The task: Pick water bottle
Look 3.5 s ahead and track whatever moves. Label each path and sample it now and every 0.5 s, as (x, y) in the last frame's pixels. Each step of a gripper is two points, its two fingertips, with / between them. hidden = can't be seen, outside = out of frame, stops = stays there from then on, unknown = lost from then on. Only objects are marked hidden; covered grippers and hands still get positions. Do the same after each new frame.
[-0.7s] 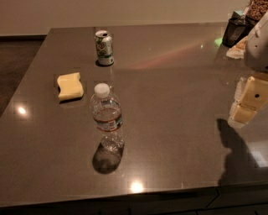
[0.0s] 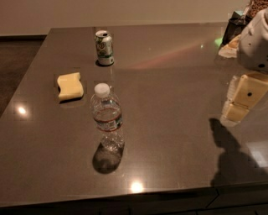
clear plastic water bottle: (108, 118) (108, 118) (108, 118) (108, 118) (108, 117) (108, 116) (115, 104) (127, 76)
robot gripper: (227, 123)/(220, 54) (193, 129)/(186, 58) (158, 135)/(153, 62) (131, 137)/(127, 68) (117, 131)/(117, 77) (104, 125)/(106, 86) (107, 111)/(112, 76) (122, 81)/(128, 40)

